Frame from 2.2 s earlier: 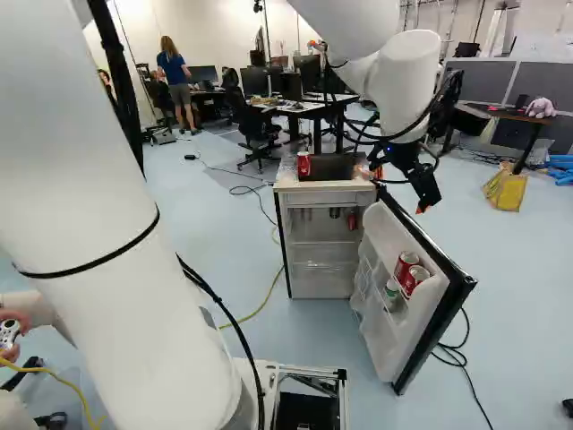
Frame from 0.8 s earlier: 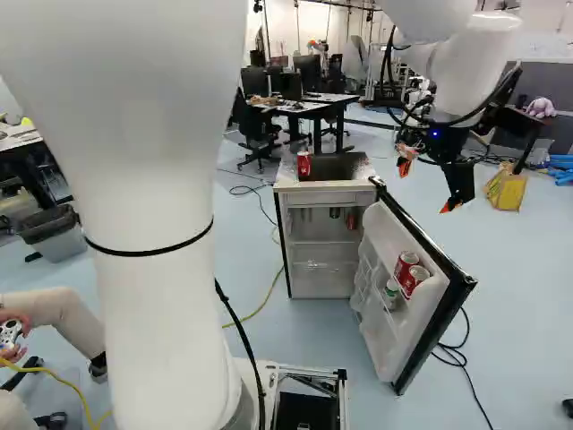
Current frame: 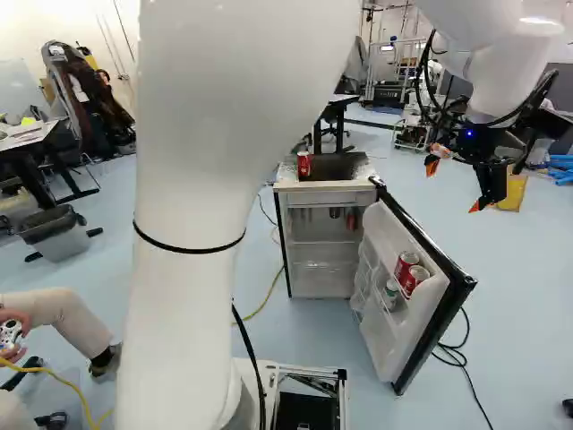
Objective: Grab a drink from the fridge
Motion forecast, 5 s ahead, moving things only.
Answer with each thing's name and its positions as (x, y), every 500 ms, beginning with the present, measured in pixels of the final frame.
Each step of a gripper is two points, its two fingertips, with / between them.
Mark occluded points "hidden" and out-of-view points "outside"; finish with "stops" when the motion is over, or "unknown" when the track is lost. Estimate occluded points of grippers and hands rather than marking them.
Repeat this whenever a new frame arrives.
mini fridge door: (408, 288) (408, 288) (408, 288) (408, 288) (408, 288) (408, 288) (408, 288) (402, 289) (389, 289) (372, 287) (357, 282)
robot gripper: (428, 176)/(469, 212) (432, 180)/(473, 216) (430, 190)/(468, 226) (426, 200)/(462, 237) (424, 209)/(458, 245) (421, 216)/(454, 253) (419, 223)/(449, 260) (414, 227)/(443, 266) (407, 230)/(434, 271) (398, 233)/(424, 273) (388, 234)/(411, 274)

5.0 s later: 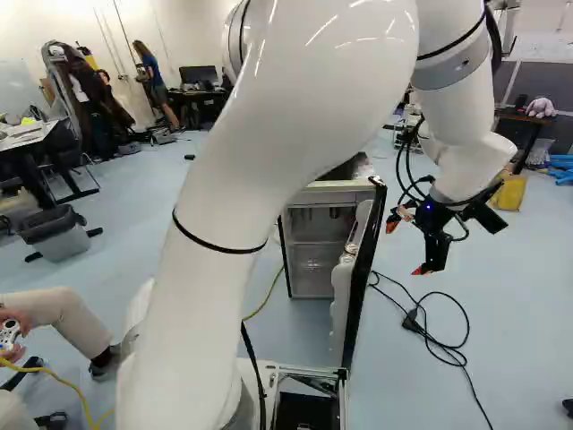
mini fridge door: (357, 282) (350, 280) (341, 276) (334, 271) (331, 267) (329, 263) (328, 260) stops
robot gripper: (388, 234)/(411, 274) (374, 234)/(397, 274) (358, 236)/(381, 275) (341, 238)/(363, 276) (327, 240)/(350, 276) (315, 242)/(342, 275) (307, 243)/(337, 272) (303, 241)/(335, 268) (300, 238)/(334, 263) (298, 235)/(333, 259) (297, 230)/(332, 254)

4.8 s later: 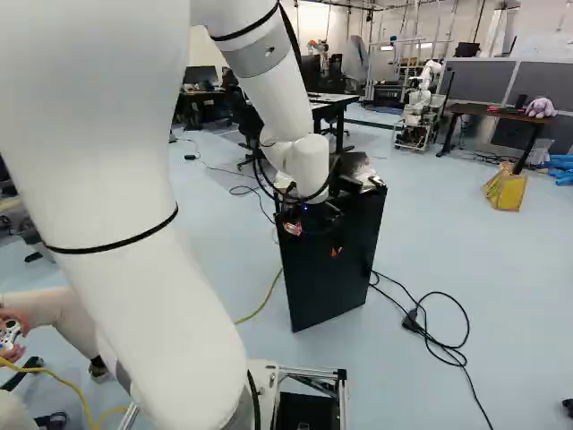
mini fridge door: (328, 258) (328, 257) (328, 254) (328, 252) (328, 249) (328, 247) stops
robot gripper: (297, 233)/(332, 256) (296, 227)/(331, 250) (295, 220)/(329, 243) (294, 214)/(328, 236) (291, 210)/(325, 230) (289, 206)/(323, 224) (287, 202)/(320, 219) (285, 199)/(319, 215) (283, 199)/(316, 215) (281, 200)/(316, 213) (284, 195)/(319, 204)

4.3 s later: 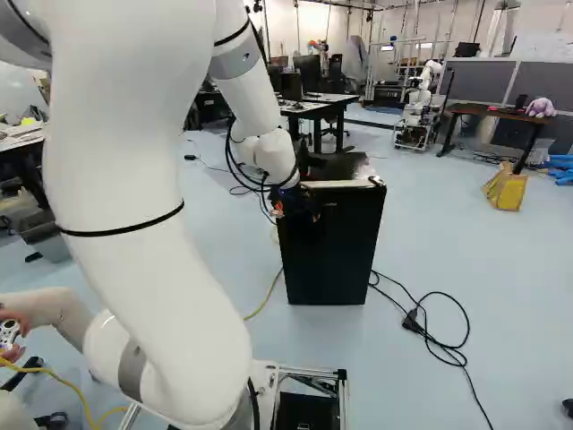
robot gripper: (280, 202)/(314, 217) (283, 197)/(318, 208) (286, 193)/(321, 199) (289, 188)/(324, 191) (290, 184)/(324, 186) (291, 179)/(325, 181) (292, 175)/(325, 176) (292, 170)/(322, 171) (294, 166)/(318, 167) (297, 164)/(314, 165) (299, 161)/(314, 161)

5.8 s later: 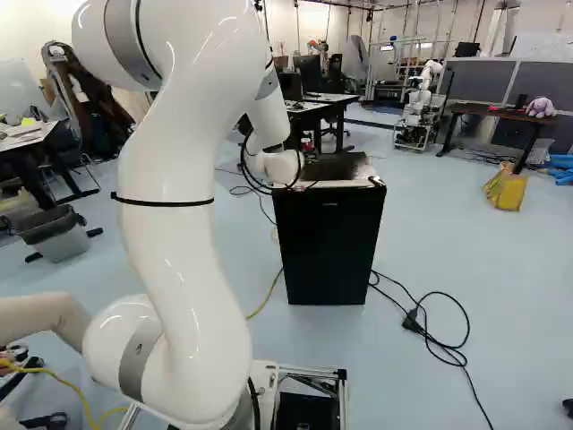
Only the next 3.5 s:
red soda can: (305, 150) (304, 150) (296, 155) (286, 162) (274, 177) (266, 190) (263, 199) (262, 200)
robot gripper: (298, 152)/(313, 152) (296, 153)/(312, 153) (289, 158)/(304, 158) (278, 166)/(295, 166) (266, 180)/(284, 180) (258, 193)/(276, 193) (254, 202)/(273, 202) (253, 203)/(272, 203)

